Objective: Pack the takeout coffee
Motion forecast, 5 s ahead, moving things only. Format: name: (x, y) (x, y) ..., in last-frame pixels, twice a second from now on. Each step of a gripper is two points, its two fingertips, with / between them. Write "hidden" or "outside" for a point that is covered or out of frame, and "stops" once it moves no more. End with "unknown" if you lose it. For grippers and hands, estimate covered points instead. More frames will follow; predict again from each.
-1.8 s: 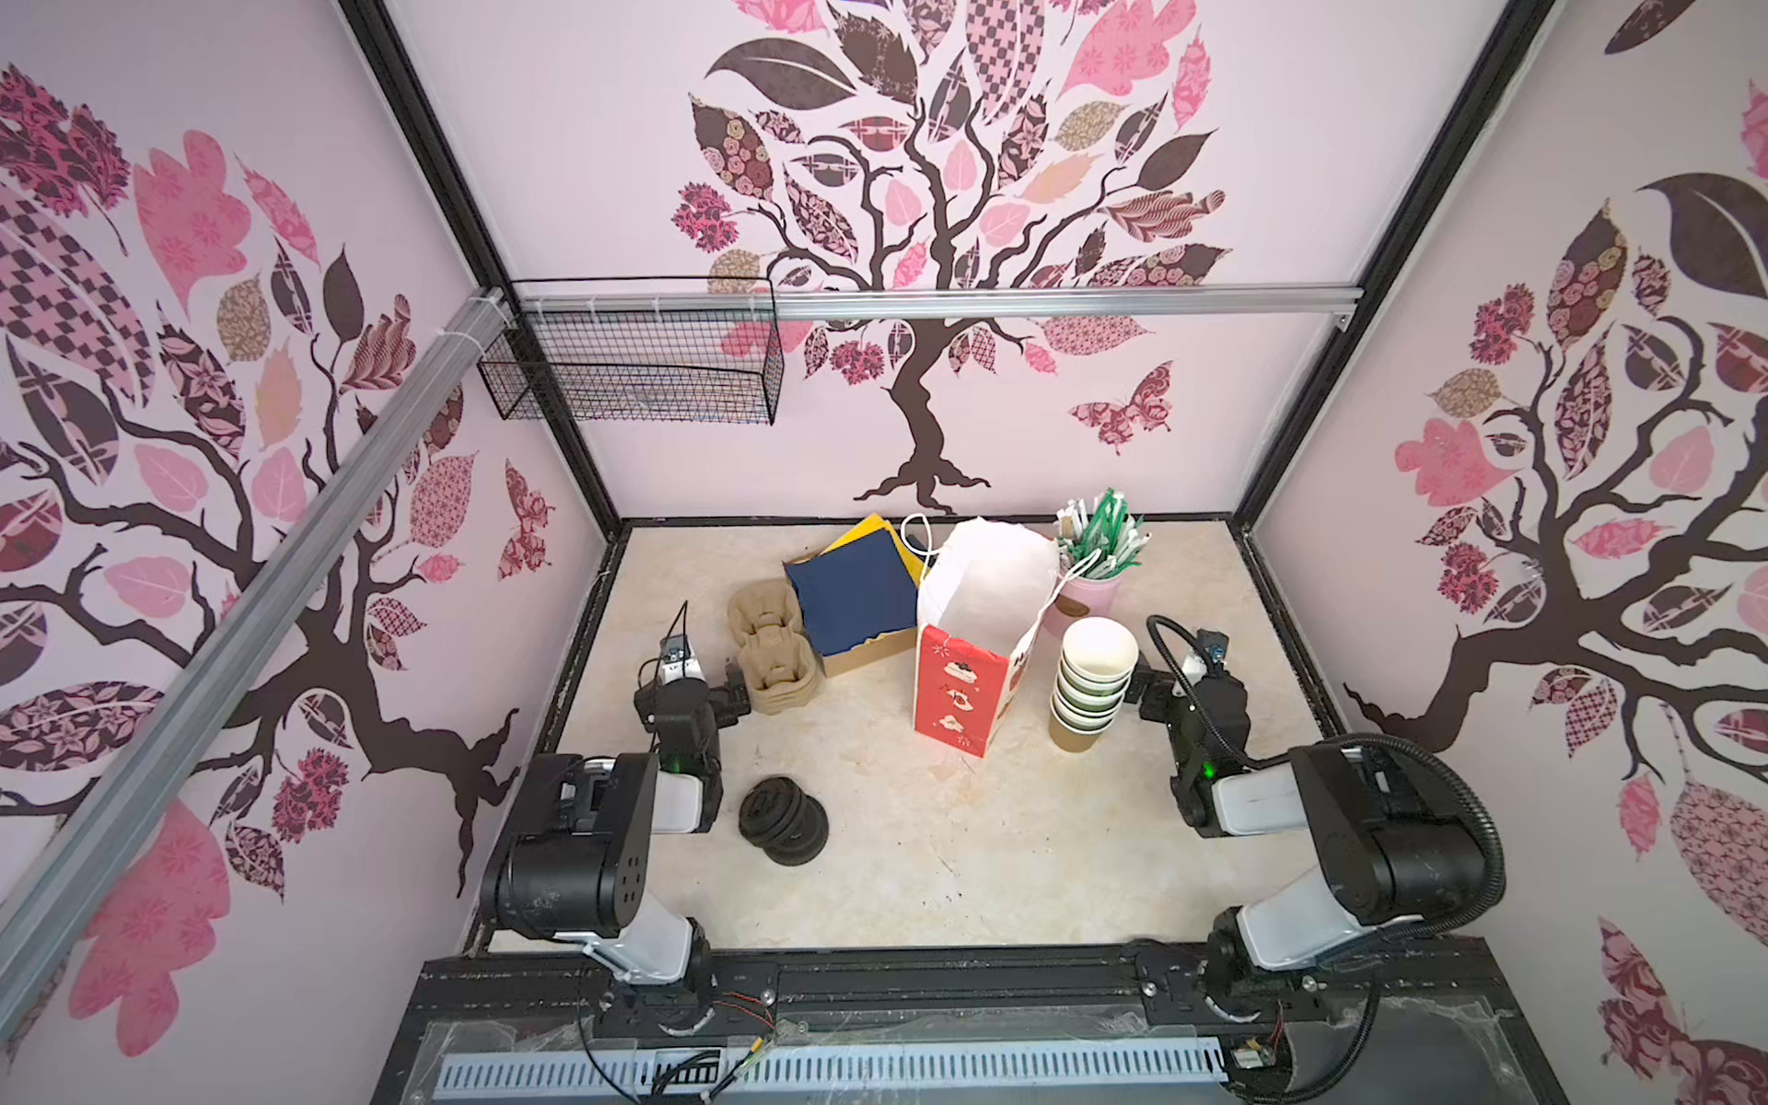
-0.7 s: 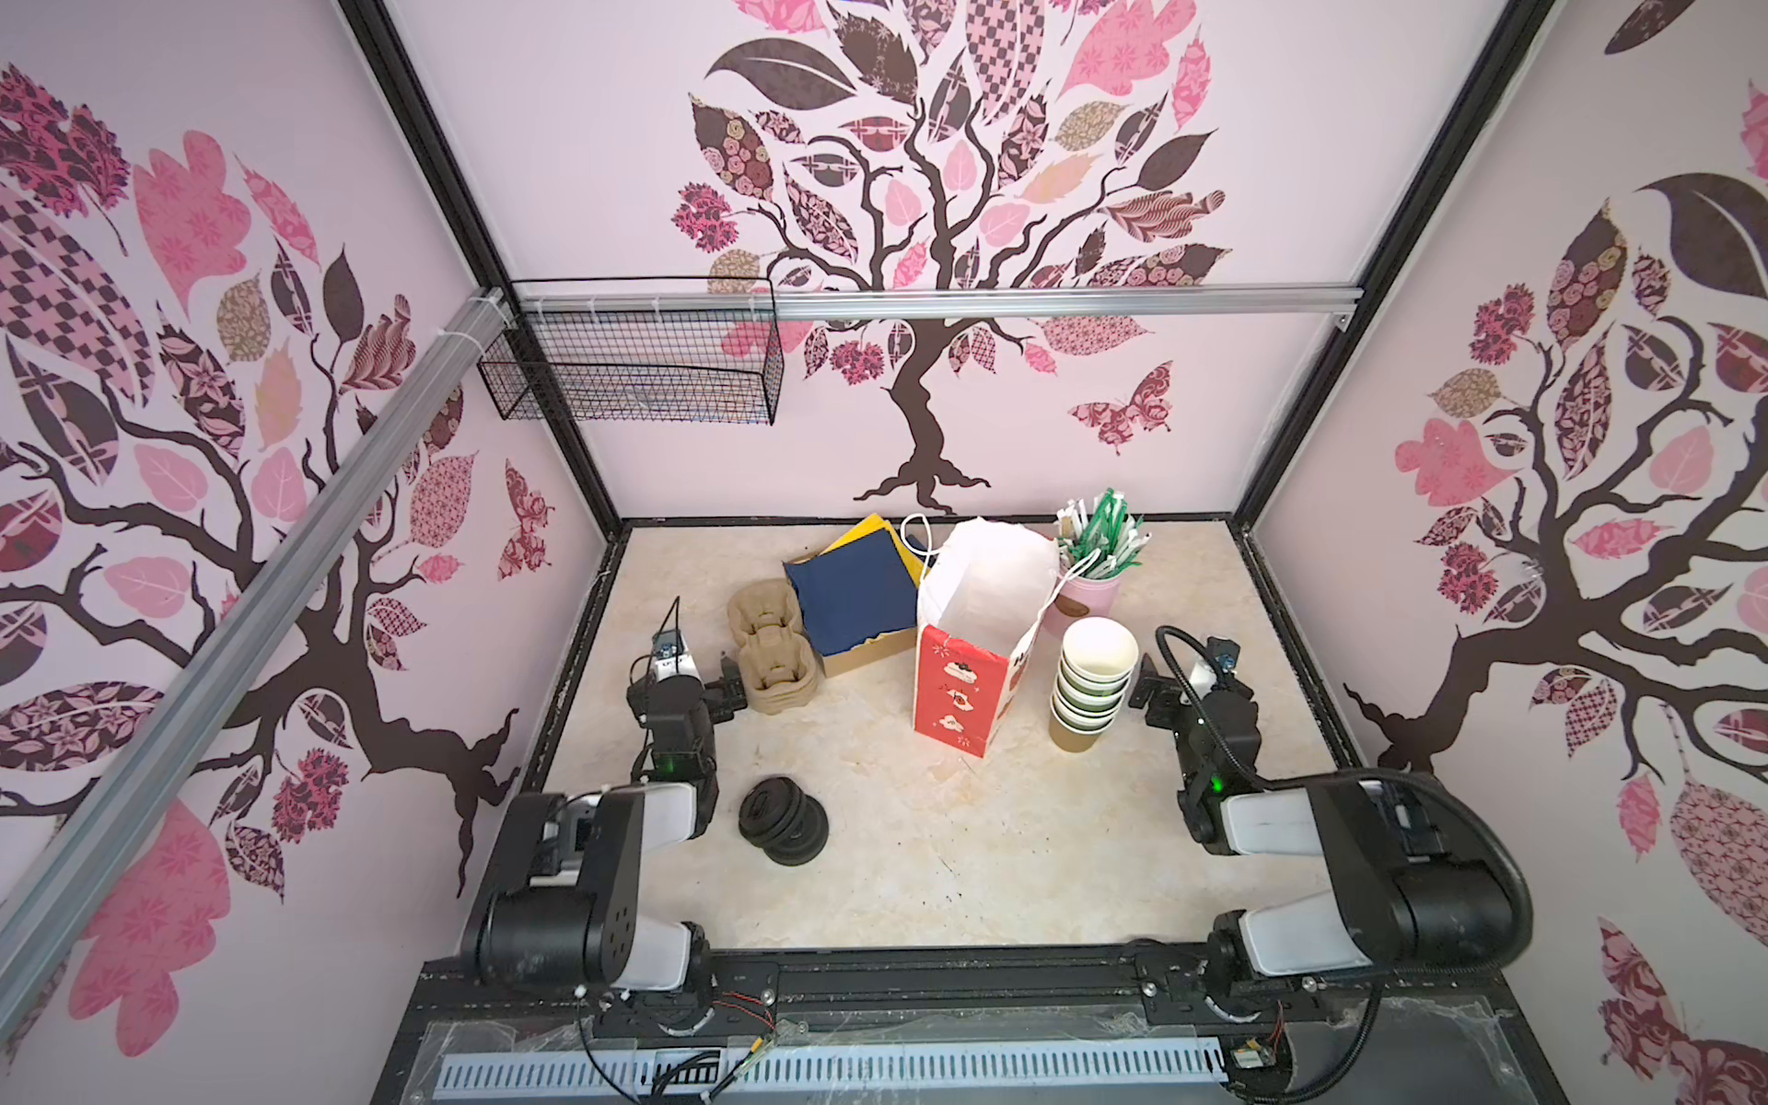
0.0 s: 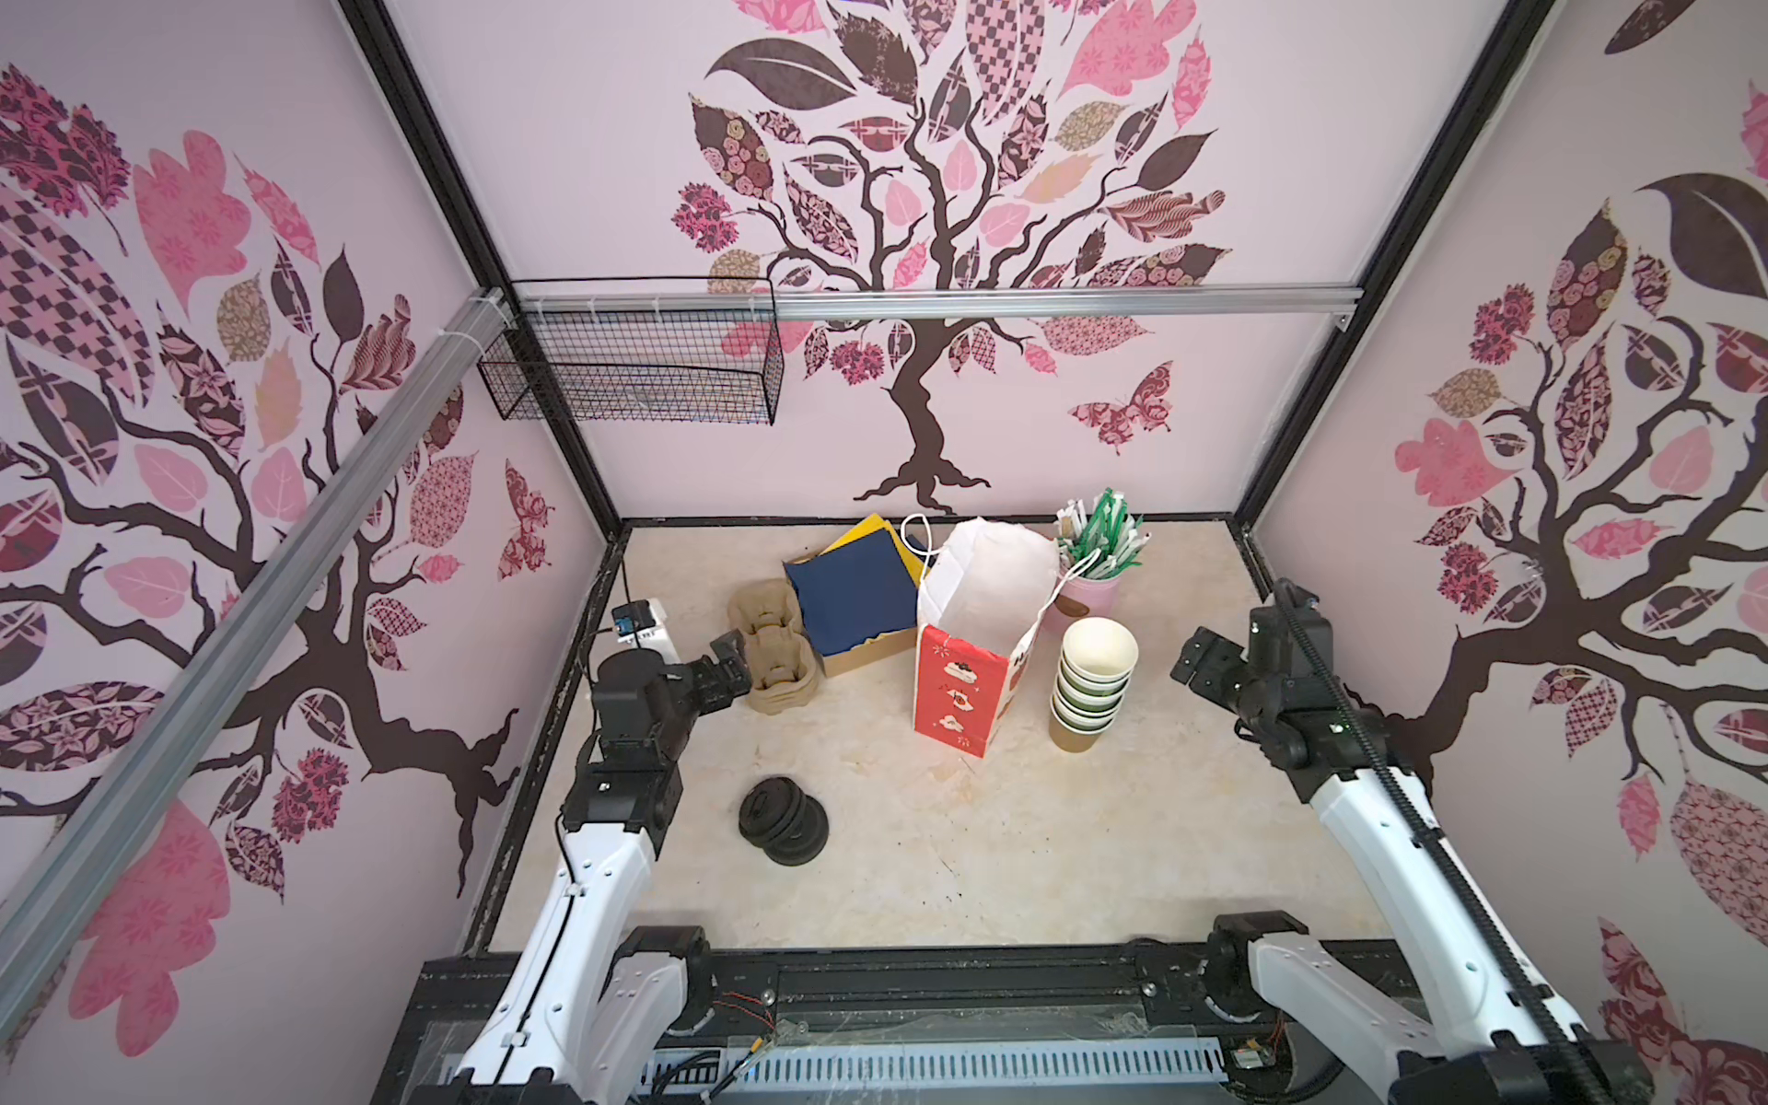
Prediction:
green paper cup: (1094, 660) (1094, 660) (1094, 660) (1094, 660) (1094, 660) (1094, 660) (1100, 649) (1106, 631) (1104, 652) (1036, 802) (974, 843)
robot's left gripper: (676, 654)/(739, 634) (746, 668)/(805, 651) (761, 680)/(816, 658) (762, 678)/(816, 654) (760, 676)/(814, 650) (760, 676)/(813, 650) (761, 676)/(814, 650) (773, 677)/(823, 653) (776, 676)/(825, 650) (771, 696)/(817, 663) (742, 741)/(788, 697)
robot's right gripper: (1186, 645)/(1250, 677) (1145, 624)/(1197, 642) (1125, 639)/(1152, 645) (1126, 641)/(1139, 643) (1126, 652)/(1137, 654) (1131, 648)/(1140, 649) (1136, 640)/(1137, 640) (1141, 631)/(1142, 631) (1187, 600)/(1188, 600) (1084, 763)/(1085, 763) (987, 818)/(988, 817)

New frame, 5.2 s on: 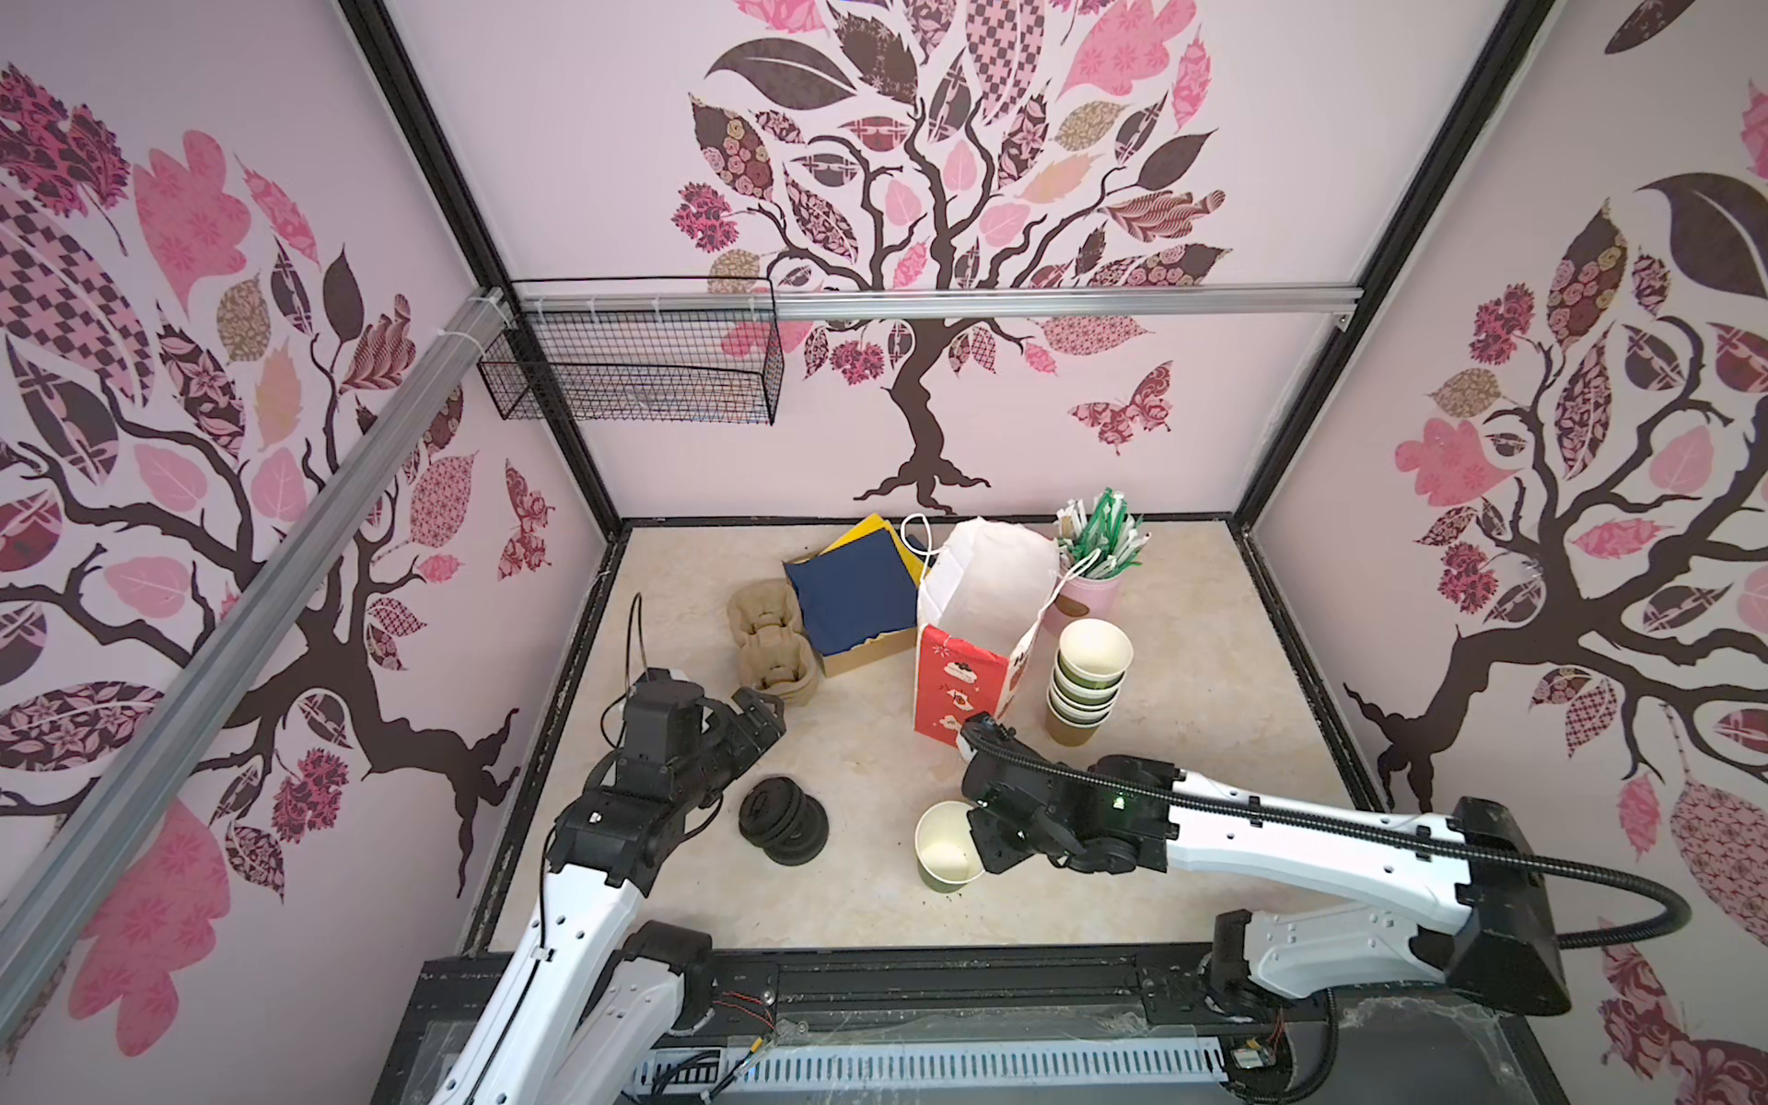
robot's left gripper: (735, 748)/(781, 703) (731, 752)/(777, 706) (723, 782)/(775, 737) (720, 824)/(777, 777) (735, 816)/(790, 777) (740, 812)/(789, 779) (745, 811)/(790, 781) (749, 807)/(787, 782) (742, 813)/(791, 774) (740, 823)/(789, 782) (726, 830)/(780, 782)
robot's right gripper: (978, 823)/(979, 822) (978, 823)/(980, 822) (974, 802)/(1009, 788) (1016, 768)/(1060, 756) stops

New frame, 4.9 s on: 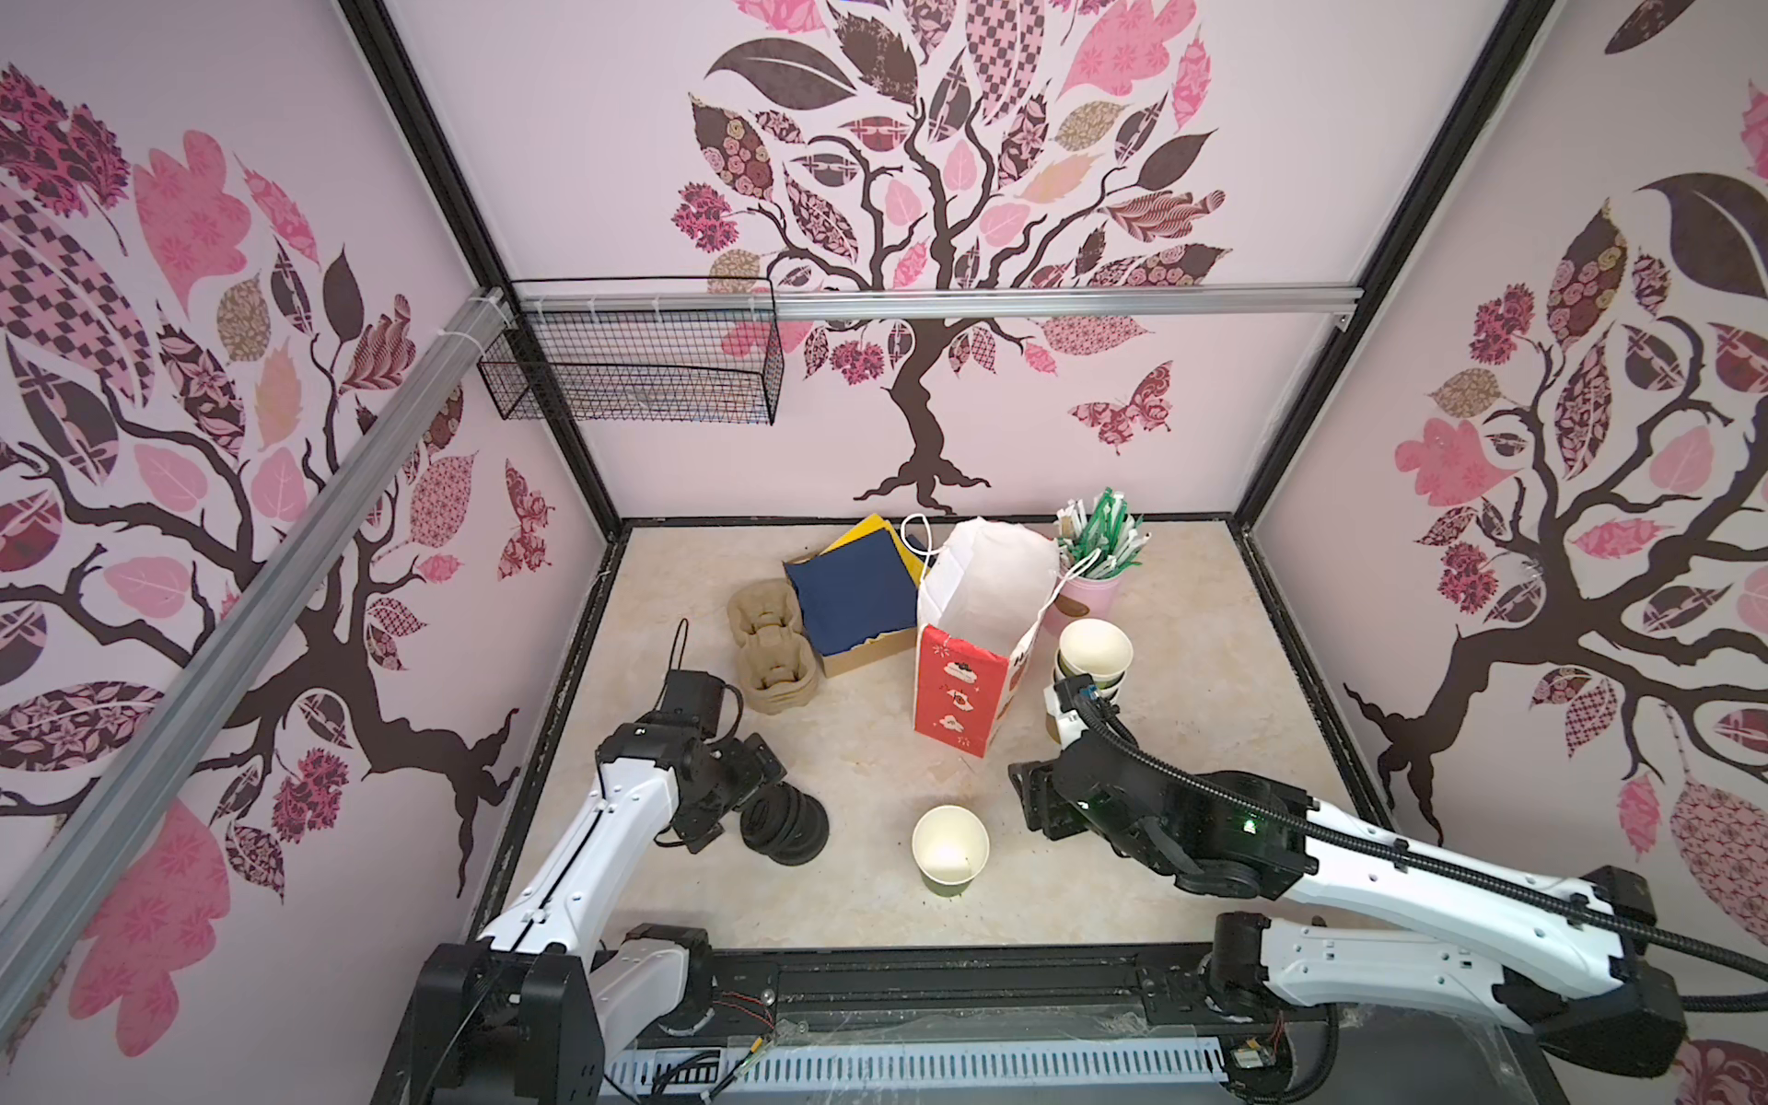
black plastic lid: (771, 812) (771, 812) (768, 809) (768, 796) (843, 760) (920, 823) (937, 837) stops
robot's left gripper: (724, 825)/(779, 776) (736, 829)/(785, 784) (743, 823)/(784, 786) (742, 809)/(784, 781) (818, 745)/(863, 756) (909, 788)/(930, 840) (928, 808)/(940, 861) (951, 807)/(961, 859) stops
robot's right gripper: (1010, 770)/(1059, 757) (1010, 770)/(1059, 757) (1010, 770)/(1060, 756) (1021, 755)/(1072, 747) (1054, 749)/(1107, 745) (1074, 752)/(1128, 751) (1082, 753)/(1139, 752) (1092, 756)/(1148, 756) stops

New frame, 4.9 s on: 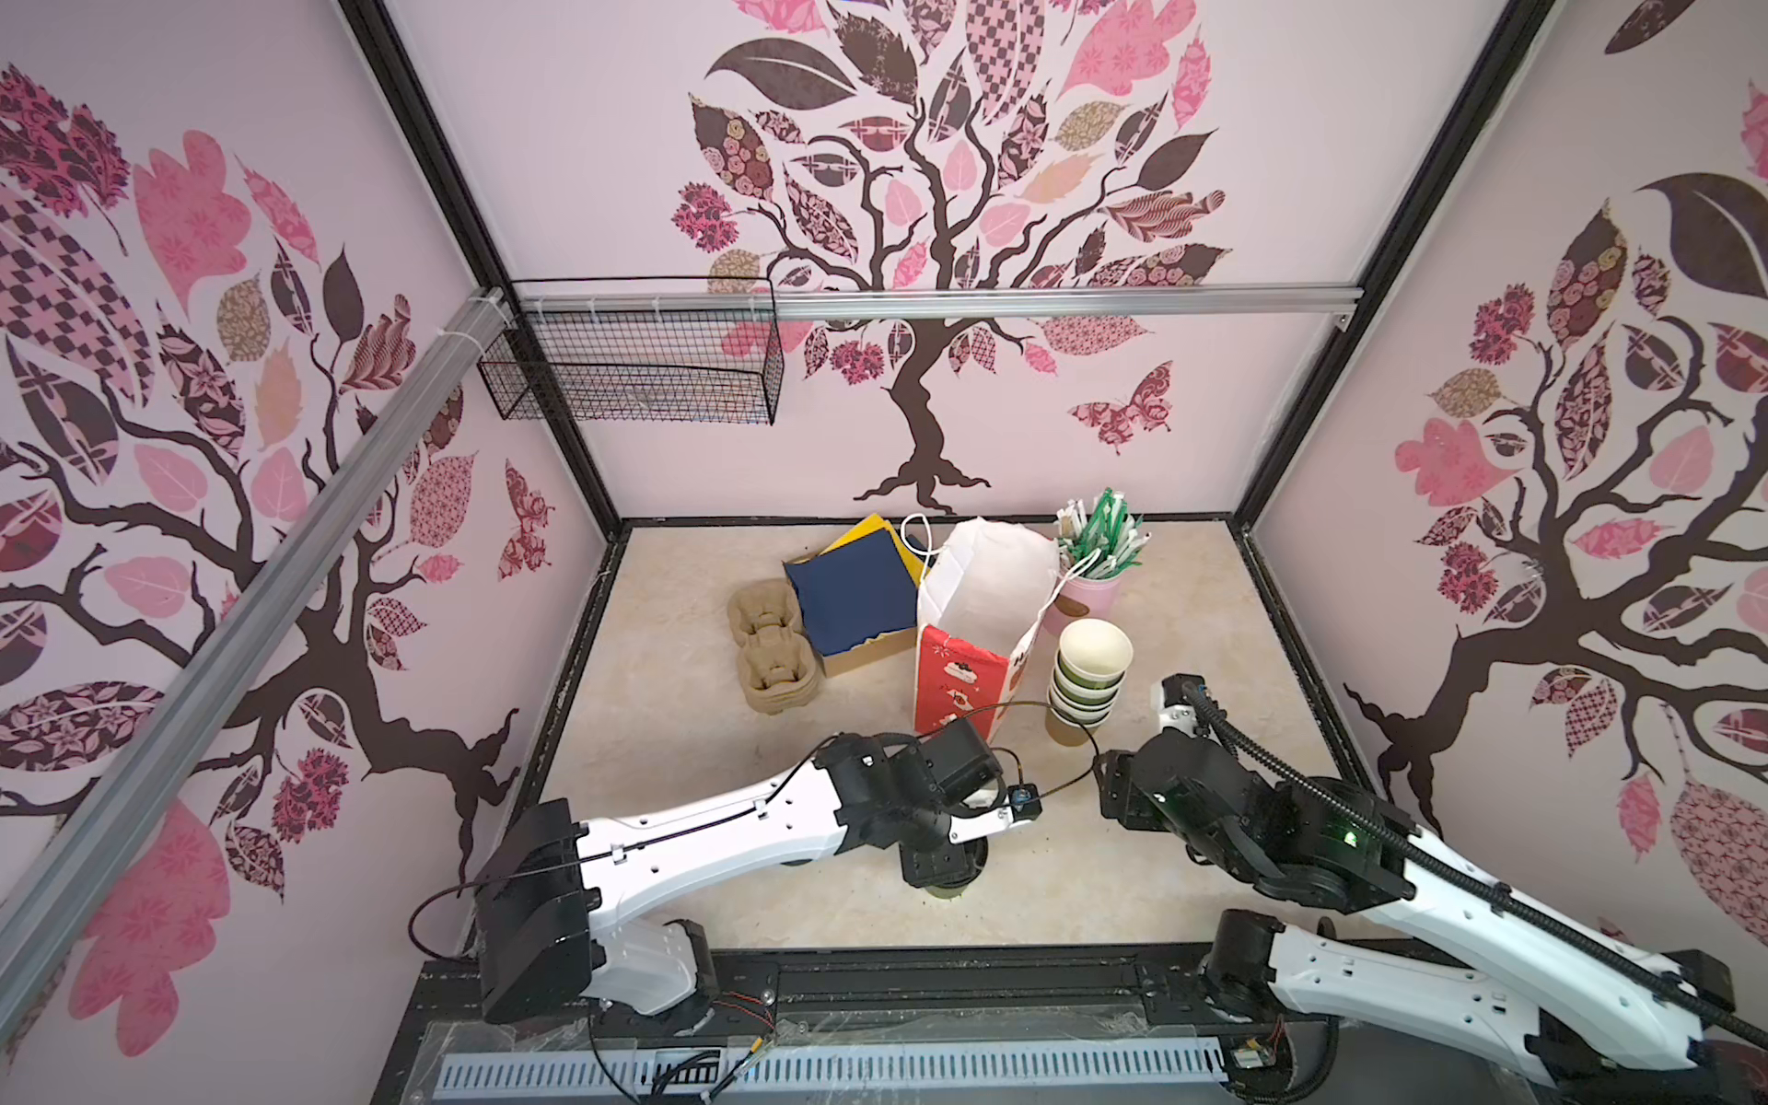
robot's left gripper: (953, 817)/(961, 868) (953, 817)/(962, 867) (952, 817)/(961, 868) (953, 805)/(967, 866) (955, 797)/(974, 872) (891, 718)/(944, 762) (883, 817)/(925, 830) (905, 821)/(941, 828) (906, 828)/(936, 832) (903, 828)/(940, 835) (897, 814)/(939, 823)
robot's right gripper: (1094, 761)/(1151, 765) (1087, 785)/(1141, 791) (1088, 786)/(1141, 793) (1091, 788)/(1144, 796) (1090, 790)/(1143, 798) (1043, 825)/(1073, 823) (986, 847)/(1013, 839) (975, 844)/(1000, 837) (971, 843)/(994, 837) (970, 846)/(1001, 837) (996, 816)/(1031, 807)

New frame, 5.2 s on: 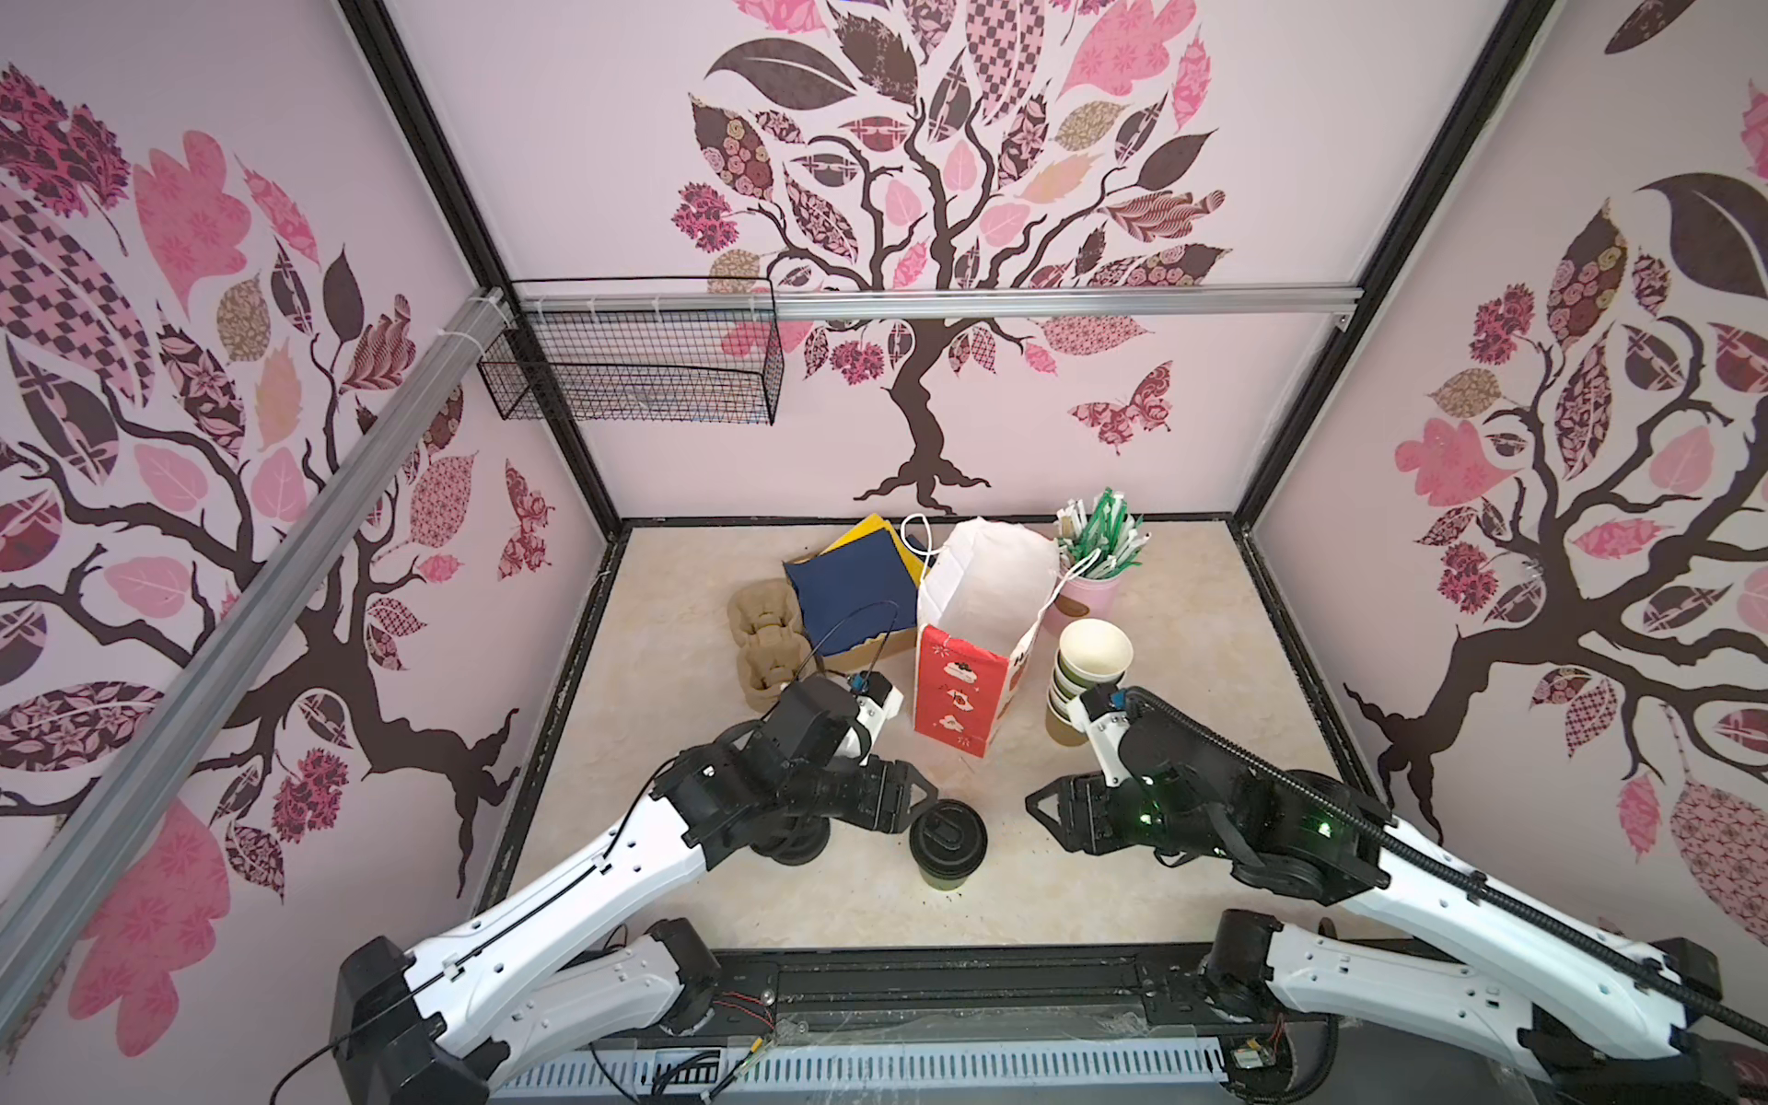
robot's left gripper: (895, 788)/(936, 799) (901, 816)/(942, 829) (905, 826)/(941, 837) (906, 829)/(937, 839) (904, 826)/(937, 837) (889, 815)/(941, 833) (879, 756)/(939, 780) (844, 701)/(914, 711) (838, 693)/(908, 698) stops
robot's right gripper: (1024, 805)/(1059, 798) (989, 860)/(1021, 849) (973, 863)/(1003, 852) (967, 864)/(998, 853) (964, 865)/(1000, 851) (989, 807)/(1033, 789) (1061, 715)/(1116, 717) (1111, 645)/(1161, 656) (1112, 644)/(1131, 648) (1120, 650)/(1122, 650) (1129, 640)/(1131, 640)

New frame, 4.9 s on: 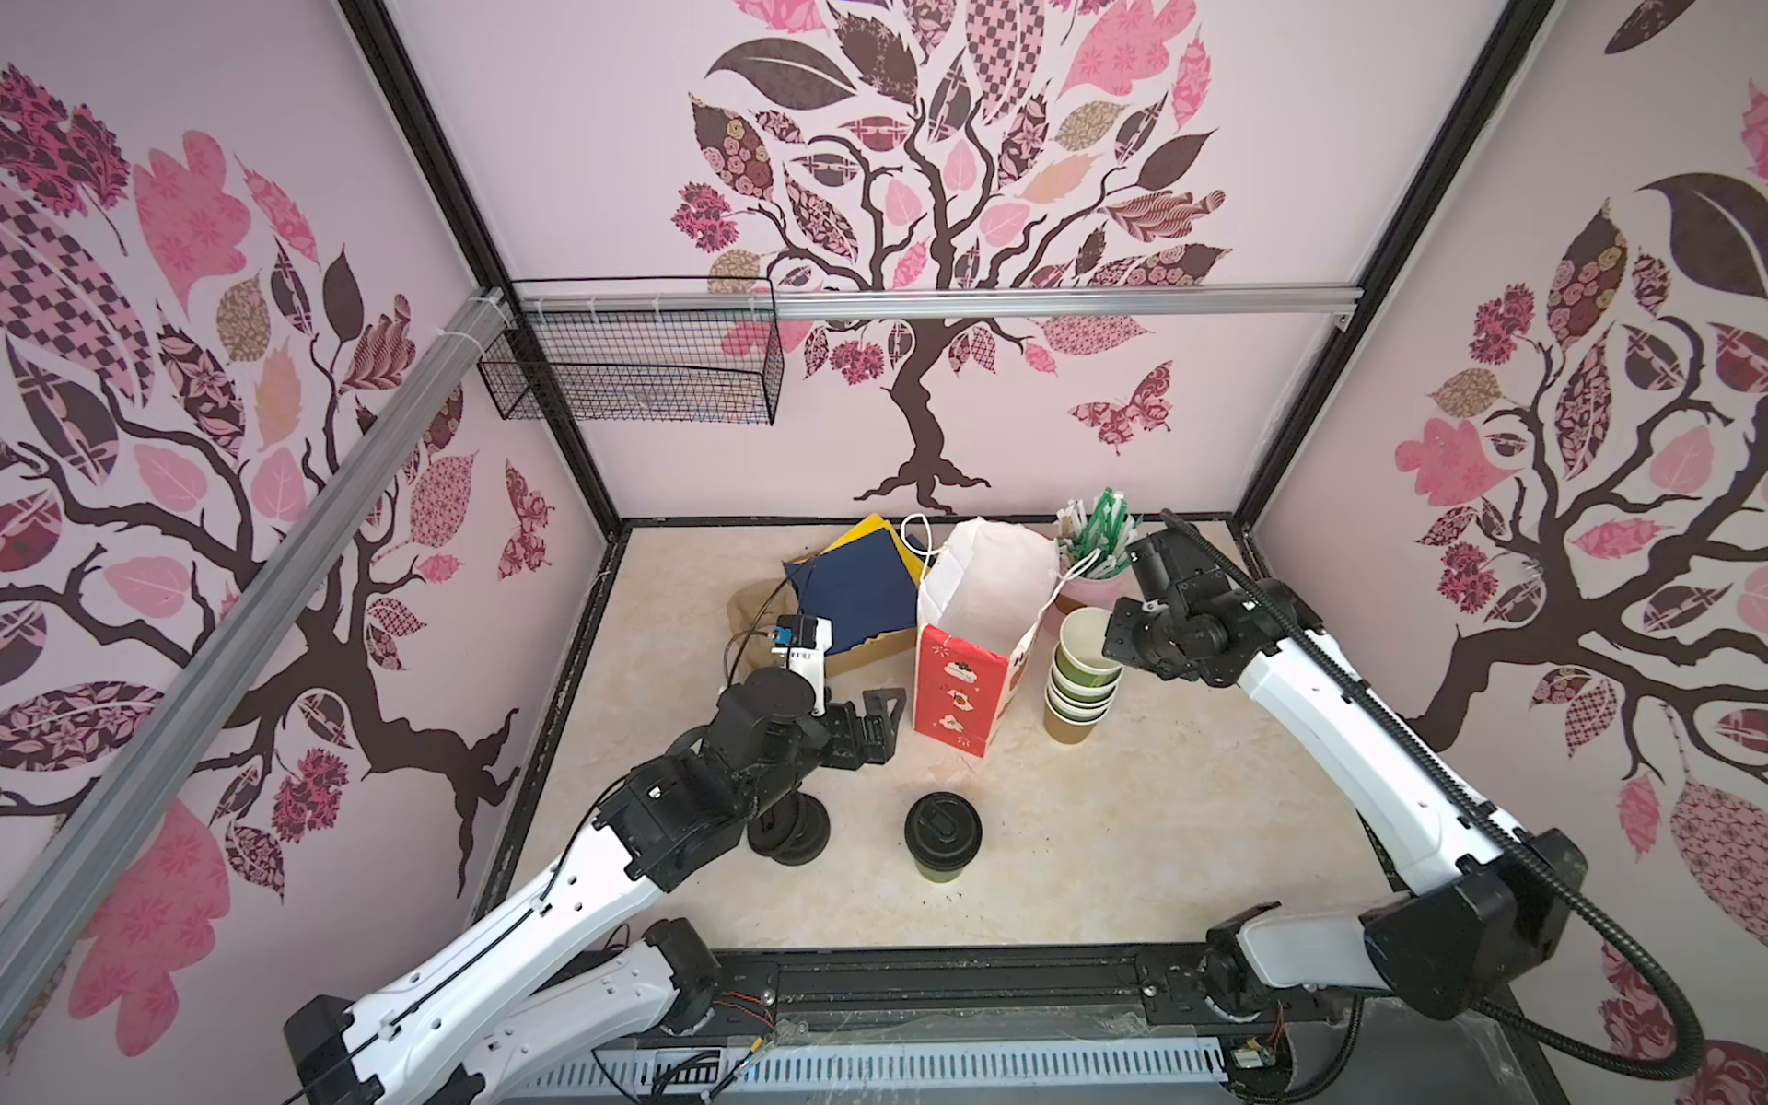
green paper cup: (1088, 652) (1108, 613) (1084, 744) (1055, 806) (1040, 817) stops
robot's left gripper: (835, 692)/(904, 696) (822, 693)/(892, 694) (806, 707)/(875, 698) (782, 729)/(845, 704) (767, 745)/(827, 712) (764, 749)/(822, 713) (765, 751)/(822, 714) (748, 771)/(811, 736) (734, 800)/(789, 753) (750, 827)/(800, 774) (748, 844)/(792, 794)
robot's right gripper: (1127, 642)/(1128, 643) (1153, 608)/(1155, 609) (1143, 707)/(1145, 707) (1090, 796)/(1092, 796) (1069, 794)/(1071, 794) (1069, 796)/(1070, 796) (1080, 805)/(1082, 805) (1076, 760)/(1118, 761) (1088, 718)/(1131, 719) stops

